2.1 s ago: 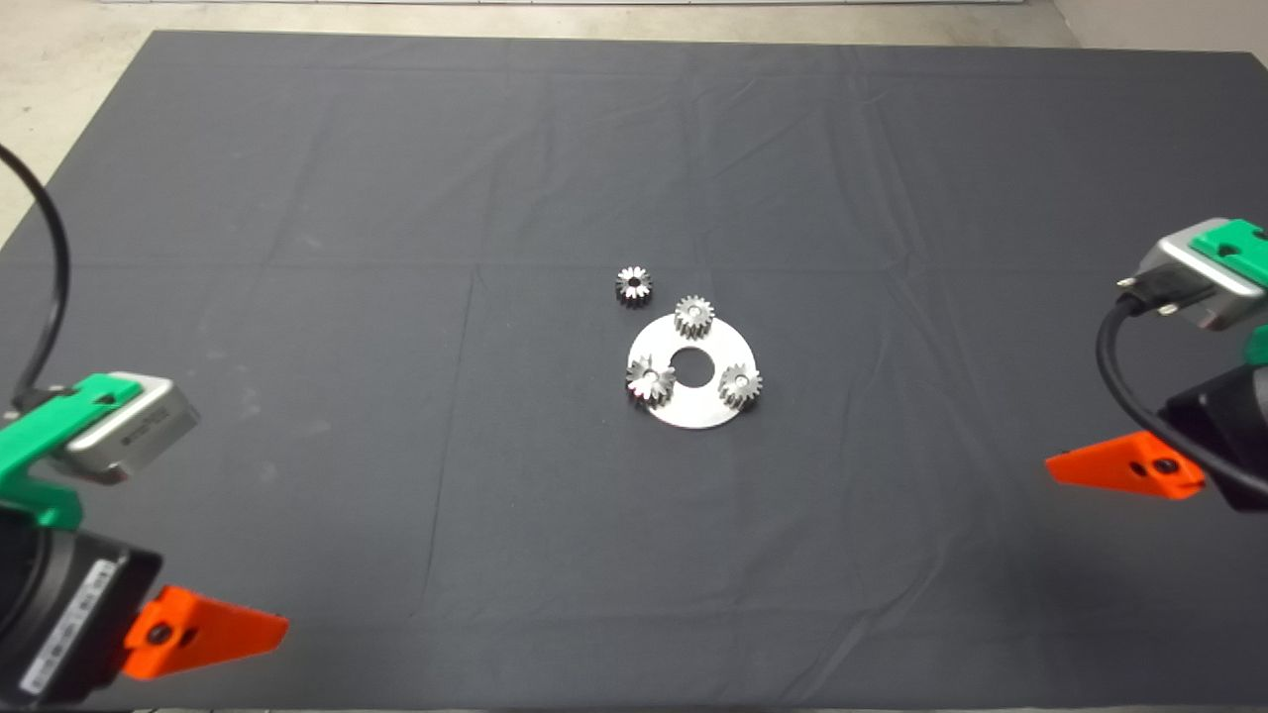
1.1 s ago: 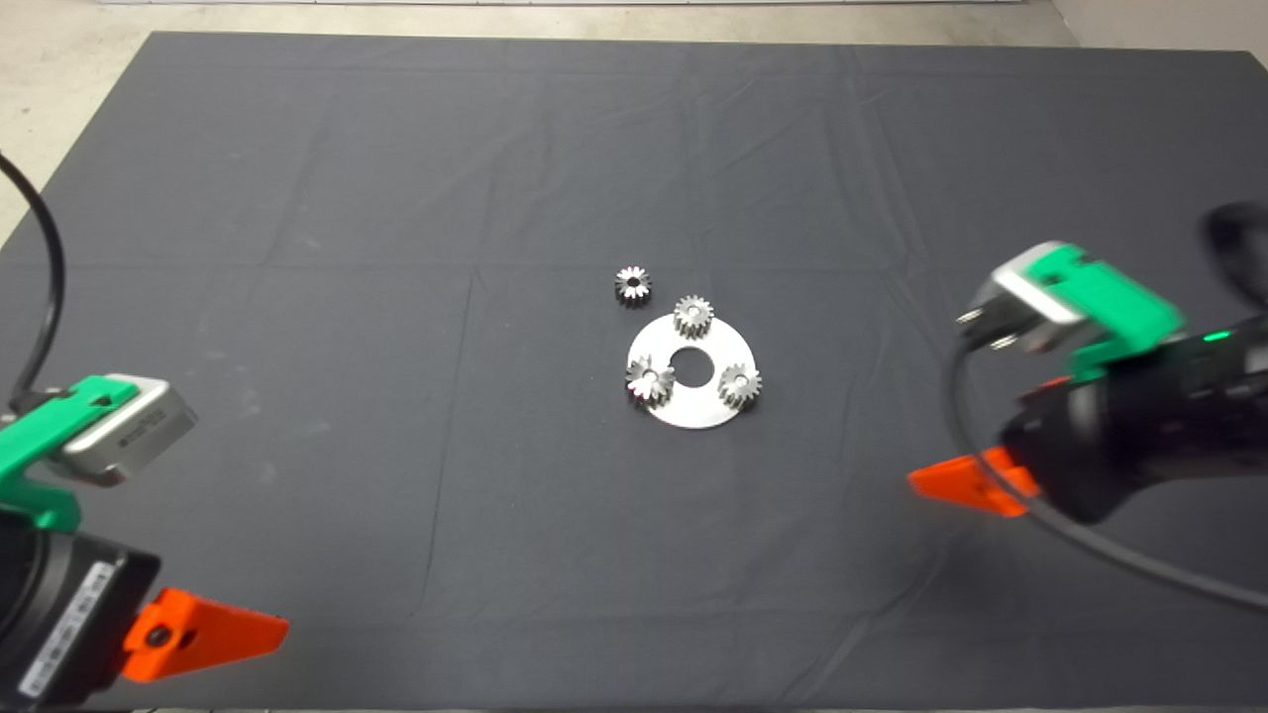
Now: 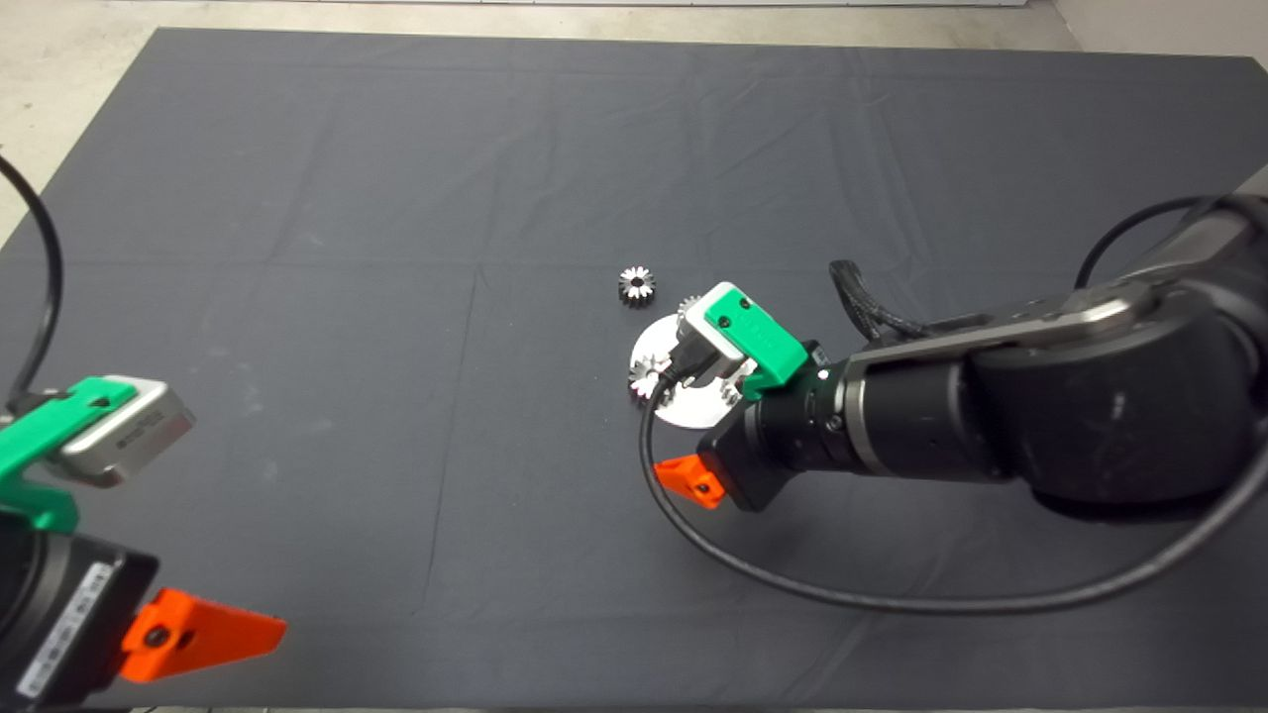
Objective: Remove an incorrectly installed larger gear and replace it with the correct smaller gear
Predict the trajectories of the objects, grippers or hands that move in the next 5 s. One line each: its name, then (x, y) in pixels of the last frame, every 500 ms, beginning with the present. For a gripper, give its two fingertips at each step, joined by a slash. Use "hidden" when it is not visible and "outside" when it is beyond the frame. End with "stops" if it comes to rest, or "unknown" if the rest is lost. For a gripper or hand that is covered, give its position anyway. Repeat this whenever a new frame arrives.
robot's right gripper: (667, 462)/(742, 392) (662, 423)/(735, 365) (662, 419)/(732, 369) (641, 415)/(711, 368) (637, 409)/(707, 365) (611, 406)/(681, 360) (618, 408)/(686, 367) (619, 407)/(680, 370) (623, 405)/(677, 372) (628, 401)/(673, 374) (631, 399)/(670, 375)

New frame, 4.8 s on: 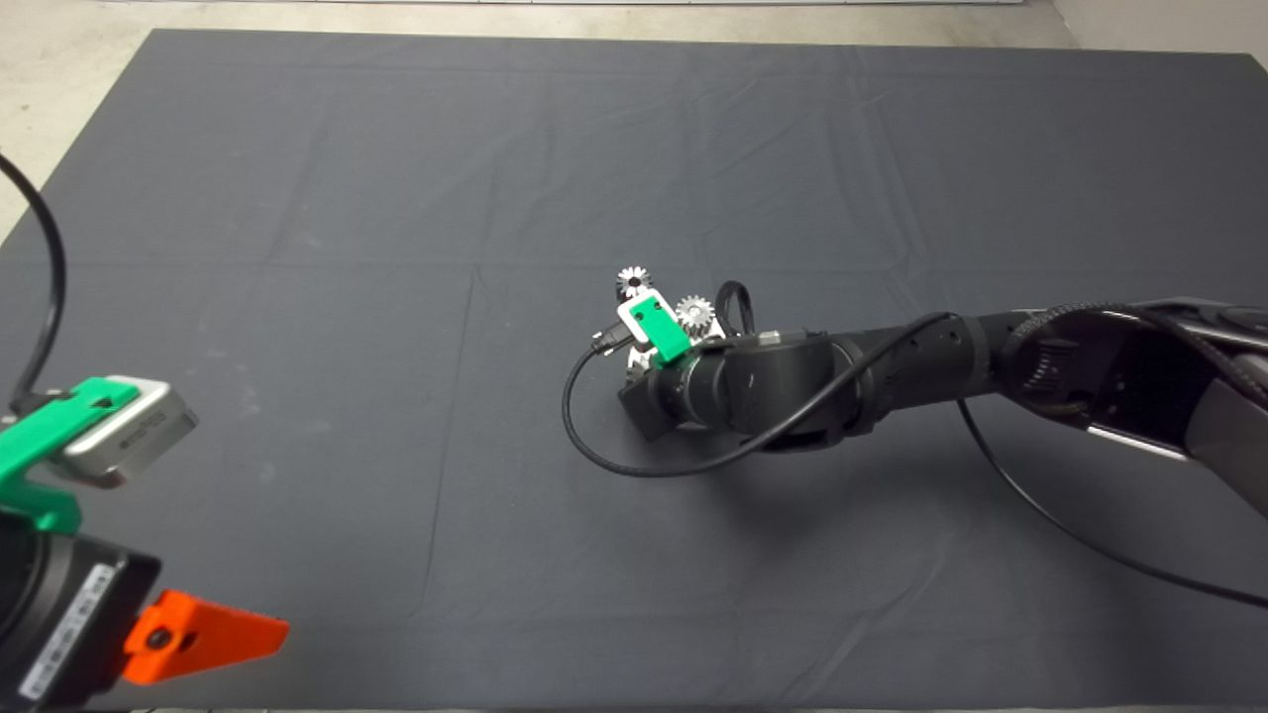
large silver bevel gear: (650, 380) (650, 380) (650, 380) (649, 379) (632, 366) (631, 383) (627, 401) (616, 428) (642, 471) (690, 493) (709, 503)
robot's right gripper: (630, 400)/(672, 374) (632, 397)/(667, 376) (633, 397)/(667, 377) (633, 398)/(667, 378) (618, 382)/(652, 358) (617, 403)/(653, 380) (611, 422)/(648, 399) (600, 449)/(636, 423) (626, 499)/(659, 467) (679, 517)/(708, 484) (695, 530)/(723, 498)

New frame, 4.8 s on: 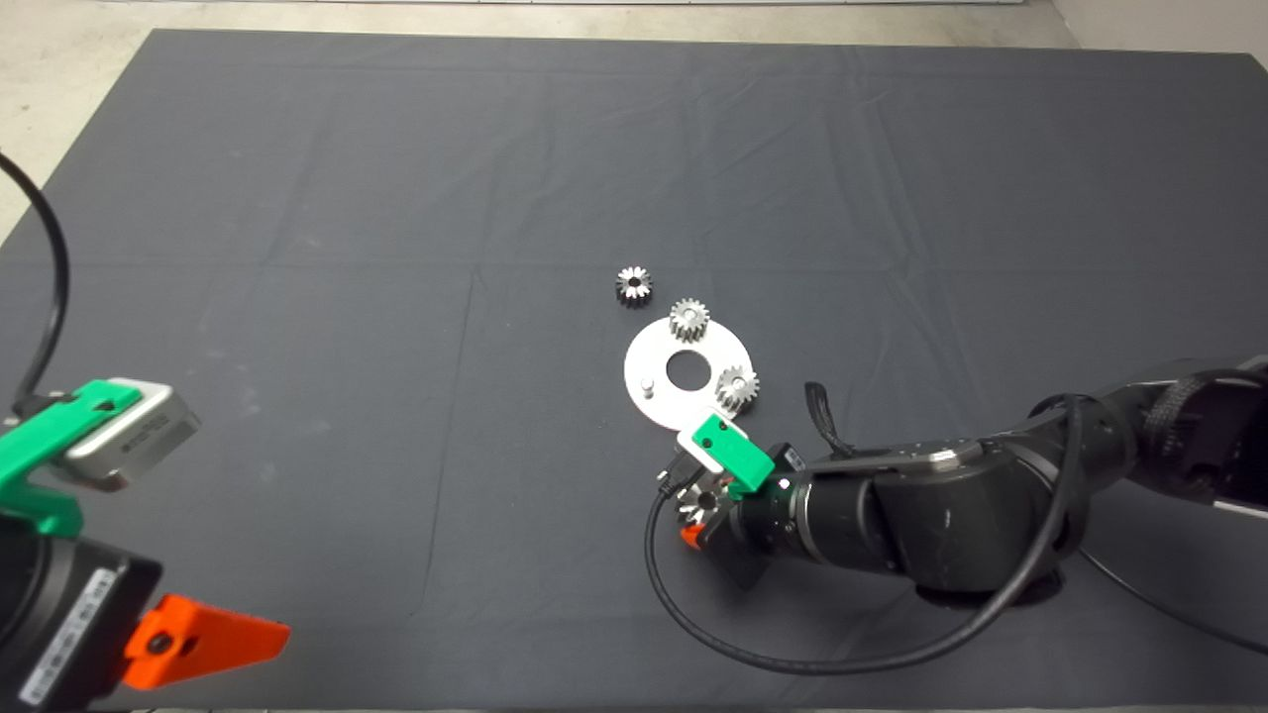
robot's left gripper: (164, 595)/(285, 634) (164, 595)/(286, 634) (164, 595)/(286, 634) (164, 597)/(286, 637) (164, 597)/(286, 637) (165, 605)/(287, 645) (168, 611)/(289, 650) (173, 622)/(292, 661) stops
robot's right gripper: (690, 528)/(719, 495) (705, 526)/(733, 494) (708, 539)/(738, 503) (706, 545)/(740, 502) (700, 440)/(743, 393) (664, 311)/(719, 280) (628, 271)/(691, 246) (601, 276)/(671, 256) (600, 273)/(675, 254) (590, 289)/(662, 271) (589, 301)/(658, 283)

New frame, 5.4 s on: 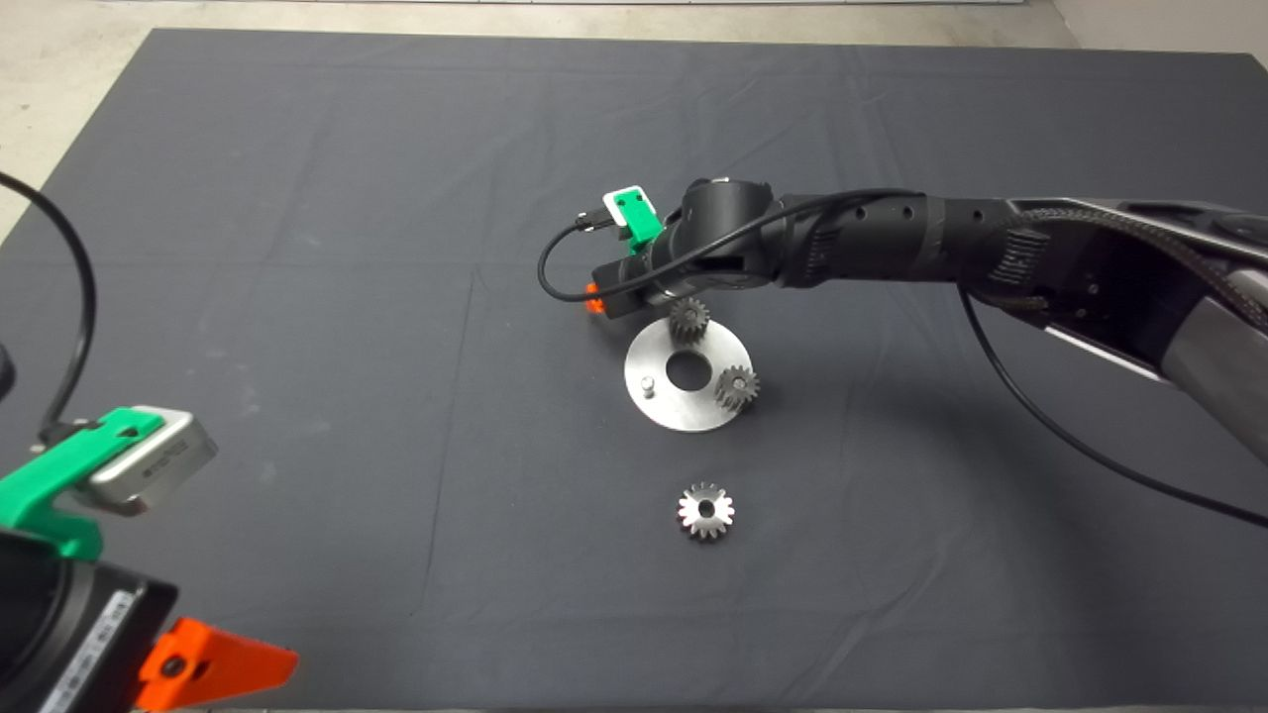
robot's left gripper: (174, 622)/(294, 662) (174, 622)/(293, 662) (173, 624)/(293, 663) (173, 624)/(293, 663) (173, 624)/(293, 663) (173, 624)/(293, 663) (173, 624)/(293, 663) (173, 624)/(293, 663) (203, 616)/(317, 669) stops
robot's right gripper: (595, 304)/(656, 284) (608, 295)/(662, 278) (613, 293)/(661, 278) (617, 291)/(659, 278) (621, 296)/(655, 285) (623, 296)/(651, 287) (623, 296)/(650, 286) (613, 288)/(640, 277) (621, 267)/(650, 249) (643, 346)/(672, 324) (651, 387)/(679, 366)

